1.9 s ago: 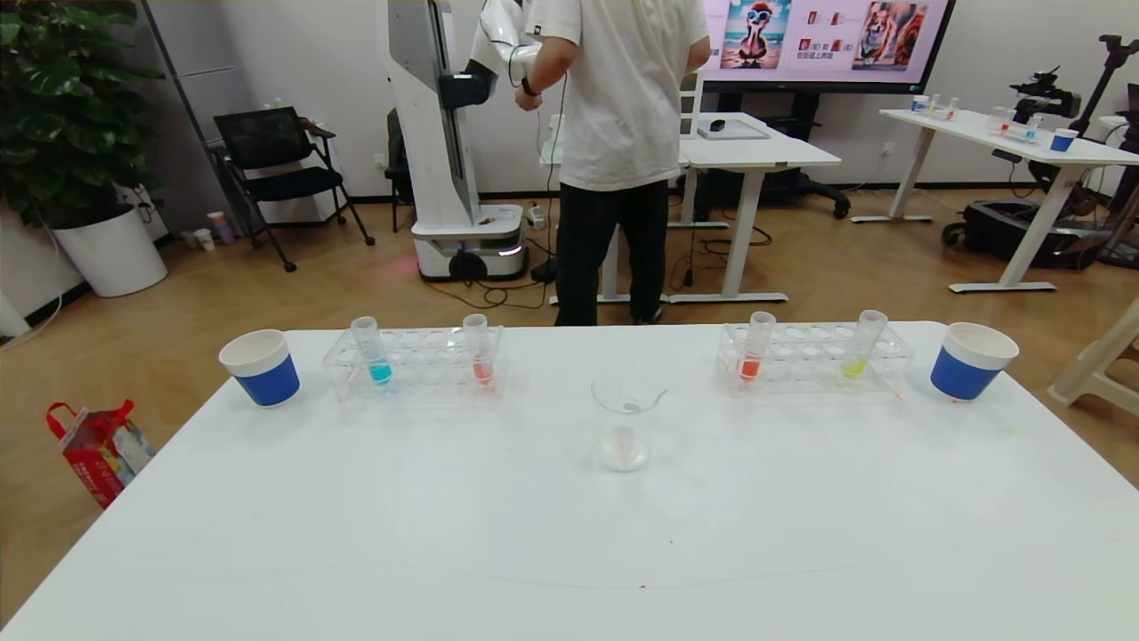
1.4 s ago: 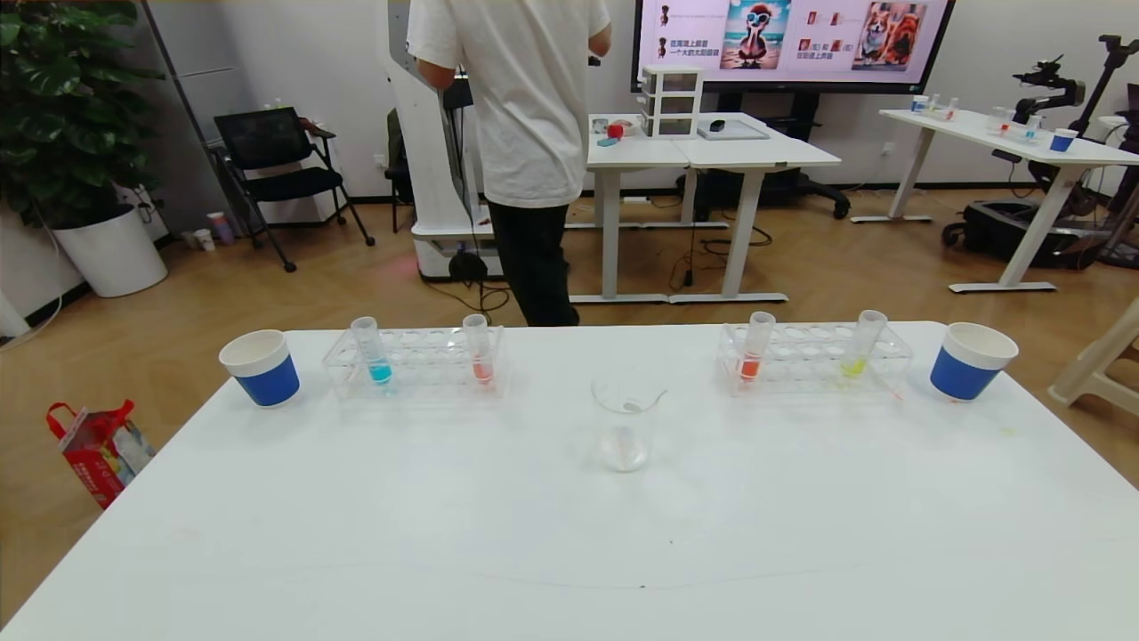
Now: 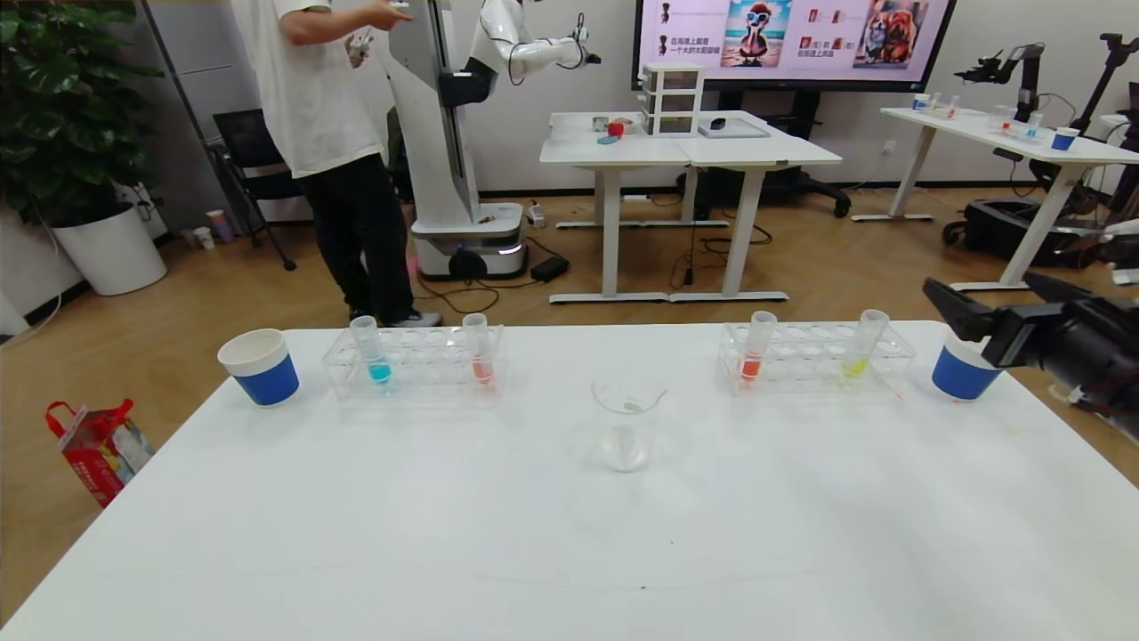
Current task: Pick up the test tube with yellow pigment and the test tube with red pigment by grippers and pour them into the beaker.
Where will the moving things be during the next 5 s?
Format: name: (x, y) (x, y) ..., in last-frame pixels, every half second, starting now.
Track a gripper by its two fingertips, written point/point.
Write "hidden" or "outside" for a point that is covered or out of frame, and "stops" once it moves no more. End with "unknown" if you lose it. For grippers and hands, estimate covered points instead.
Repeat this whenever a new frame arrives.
test tube with yellow pigment: (863, 347) (863, 347) (863, 347) (863, 347) (865, 346) (868, 340) (881, 314) (858, 289) (800, 267) (727, 265) (675, 281)
robot's right gripper: (943, 277)/(1037, 275) (874, 308)/(952, 307) (850, 326)/(921, 326) (830, 307)/(894, 305) (838, 307)/(880, 306) (854, 302)/(872, 302) (863, 279)/(881, 278) (869, 246)/(888, 245) (784, 222)/(802, 214) (667, 231)/(684, 213) (637, 269)/(649, 247)

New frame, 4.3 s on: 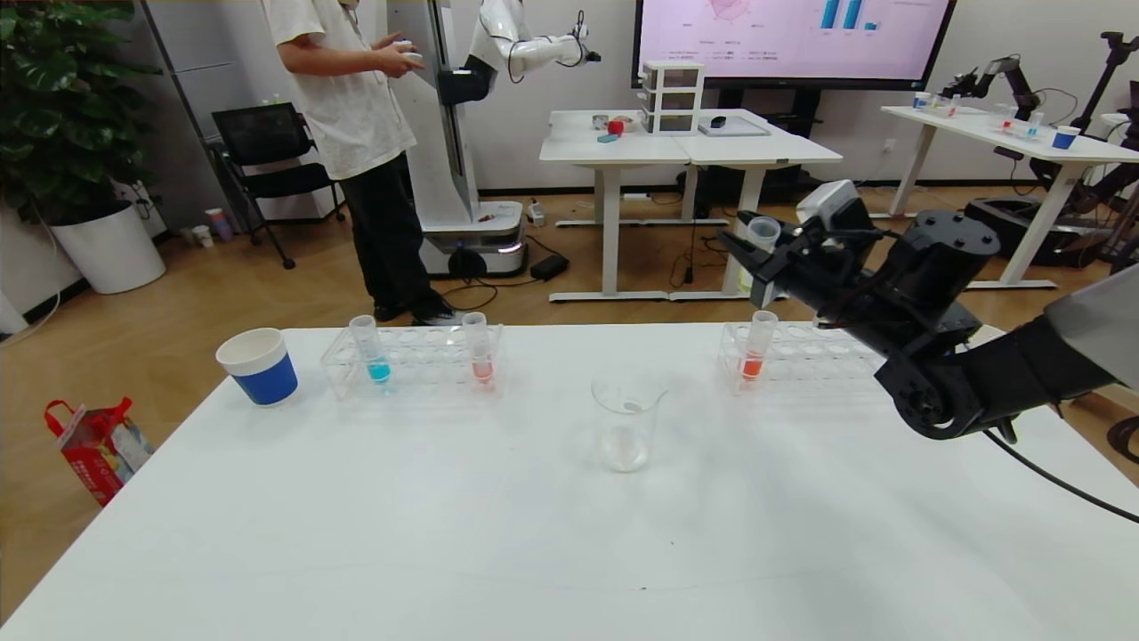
test tube with yellow pigment: (755, 256) (696, 274) (668, 288) (655, 302) (645, 312) stops
robot's right gripper: (720, 222)/(737, 209) (642, 247)/(657, 227) (630, 277)/(642, 254) (612, 295)/(620, 271) (602, 306)/(608, 284) (601, 309)/(605, 288) (597, 312)/(601, 291) (594, 314)/(598, 293) (592, 313)/(595, 294) (596, 313)/(599, 296) (598, 326)/(599, 309)

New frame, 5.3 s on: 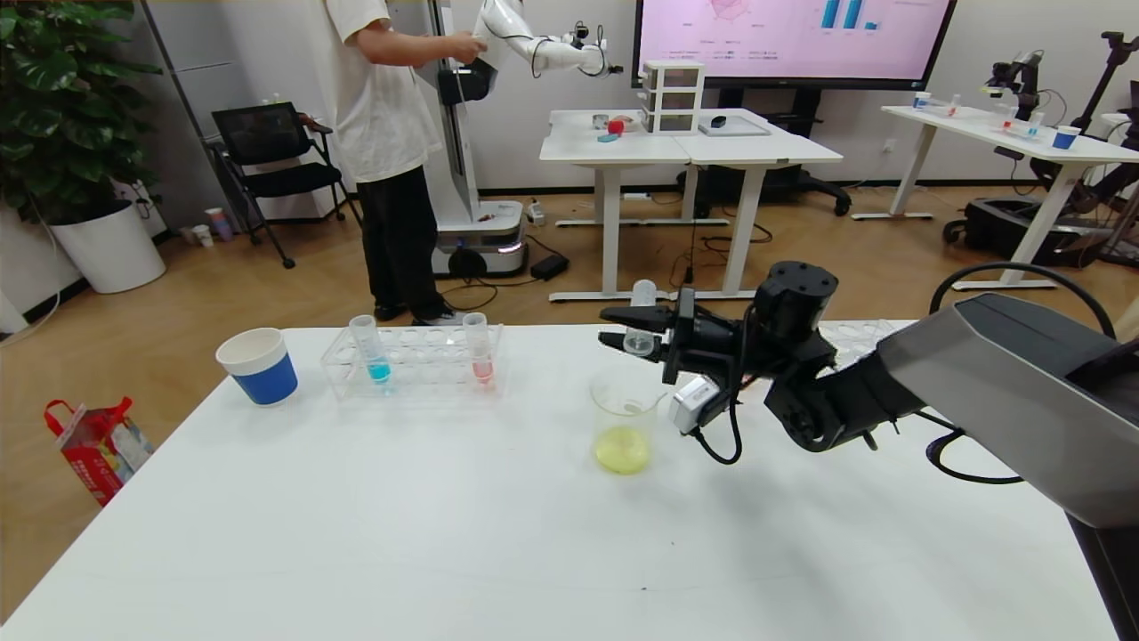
test tube with yellow pigment: (641, 319) (681, 244) (751, 198) (783, 268) (872, 266) (930, 275) (983, 286) (995, 307) (996, 318) (988, 352) (988, 354)
robot's right gripper: (601, 324)/(603, 307) (639, 223)/(648, 198) (713, 166)/(734, 145) (760, 227)/(781, 219) (843, 220)/(866, 219) (958, 205)/(981, 205) (980, 236)/(1003, 237) (976, 265)/(998, 266) (979, 274)/(1001, 276) (957, 282)/(1030, 288) (937, 251)/(1015, 254)

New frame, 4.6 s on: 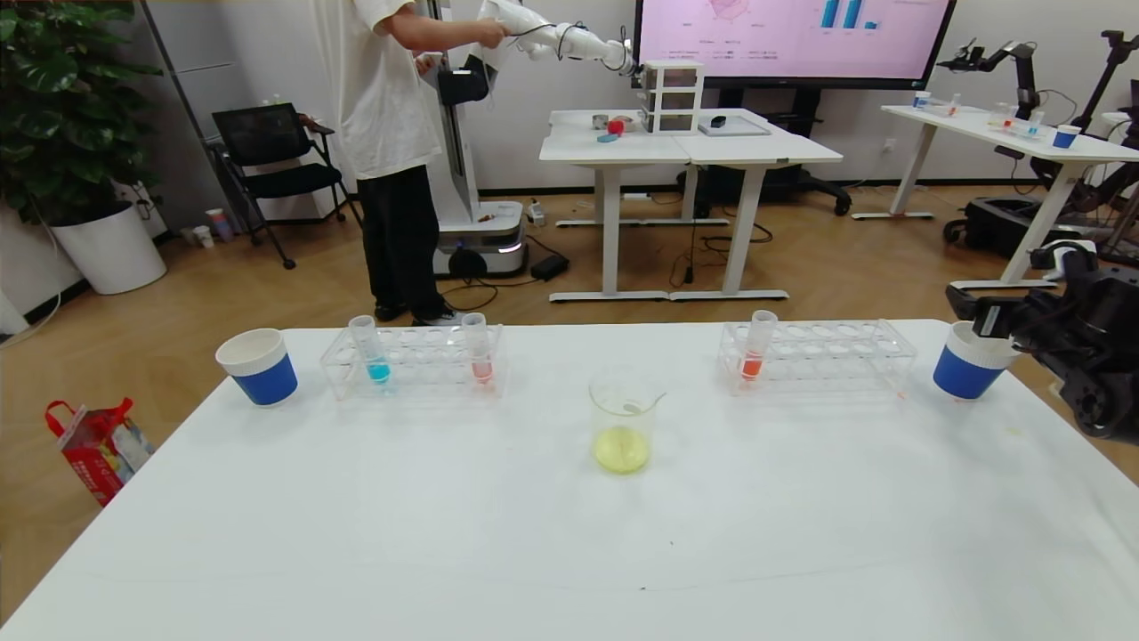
robot's left gripper: outside outside outside outside outside outside outside outside outside outside/(83, 521) (164, 311)/(279, 309)
robot's right gripper: (955, 282)/(1032, 288) (923, 240)/(1000, 242) (853, 214)/(932, 207) (1016, 160)/(1124, 155) outside outside outside outside stops

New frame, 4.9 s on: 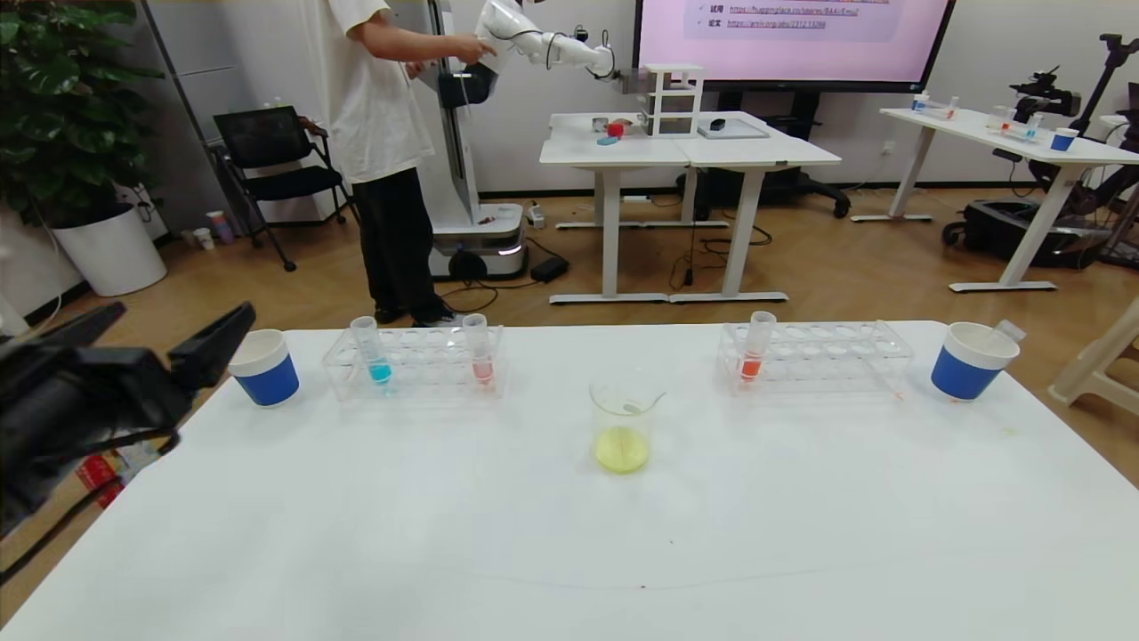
test tube with red pigment: (479, 351) (479, 351) (479, 351) (479, 351) (479, 351) (478, 348) (477, 341) (472, 287) (509, 272) (544, 280) (577, 291)
robot's left gripper: (133, 316)/(254, 315) (337, 321)/(430, 318) (417, 344)/(499, 346) (438, 329)/(511, 327) (437, 327)/(507, 324) (469, 329)/(481, 328) (465, 322)/(483, 322) (463, 265)/(483, 265) (506, 242)/(525, 247) (577, 253)/(592, 269) (616, 275)/(626, 296)

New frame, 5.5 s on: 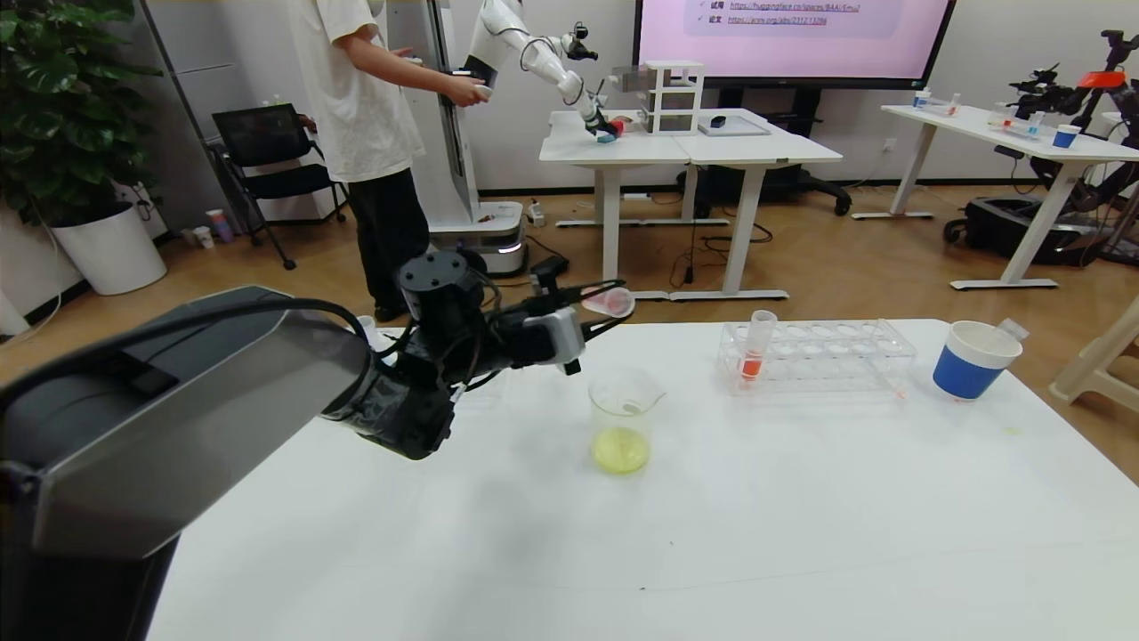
test tube with red pigment: (609, 301) (614, 312) (609, 317) (604, 317) (602, 317) (600, 315) (601, 308) (595, 295) (545, 267) (475, 251) (373, 237)
robot's left gripper: (629, 286)/(636, 309) (637, 301)/(641, 322) (634, 311)/(636, 331) (627, 315)/(628, 333) (625, 314)/(625, 331) (627, 317)/(626, 334) (629, 316)/(628, 332) (630, 312)/(629, 329) (559, 214)/(575, 231) (469, 232)/(490, 233) (378, 210)/(400, 207)

